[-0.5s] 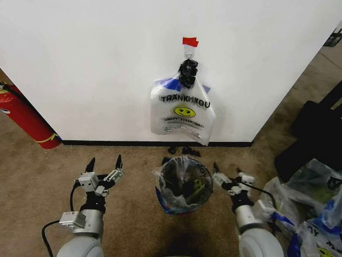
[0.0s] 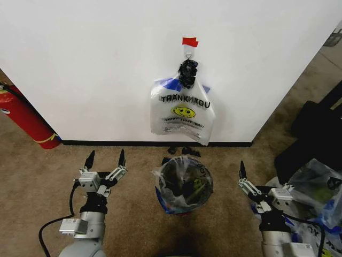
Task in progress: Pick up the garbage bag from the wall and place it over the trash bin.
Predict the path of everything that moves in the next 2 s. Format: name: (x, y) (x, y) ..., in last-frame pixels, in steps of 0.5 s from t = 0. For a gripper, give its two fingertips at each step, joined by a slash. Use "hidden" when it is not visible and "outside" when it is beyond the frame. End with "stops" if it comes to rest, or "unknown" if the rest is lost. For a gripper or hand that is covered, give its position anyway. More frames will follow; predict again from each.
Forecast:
robot's left gripper: (95, 151)/(122, 150) (98, 154)/(125, 153) (97, 152)/(124, 151) (102, 155)/(129, 155) (102, 155)/(129, 155)

